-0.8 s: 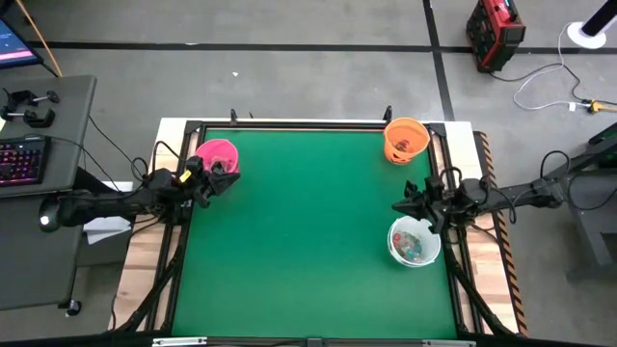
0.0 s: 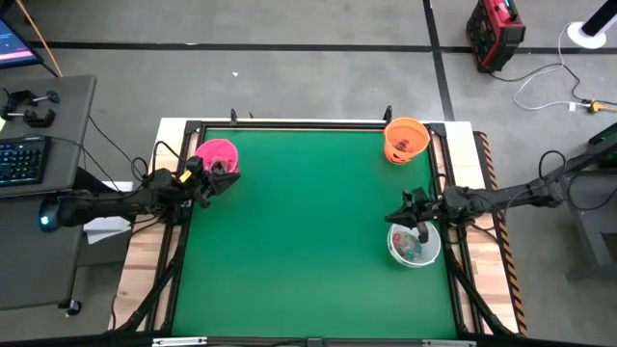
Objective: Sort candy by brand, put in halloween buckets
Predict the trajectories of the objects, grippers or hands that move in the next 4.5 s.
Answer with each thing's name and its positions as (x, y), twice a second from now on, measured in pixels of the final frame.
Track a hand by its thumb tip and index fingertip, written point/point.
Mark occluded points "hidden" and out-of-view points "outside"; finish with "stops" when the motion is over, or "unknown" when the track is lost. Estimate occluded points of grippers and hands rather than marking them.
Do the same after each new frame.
human hand: outside outside outside outside outside (18, 269)/(40, 254) (26, 245)/(44, 228) (35, 214)/(49, 196) stops

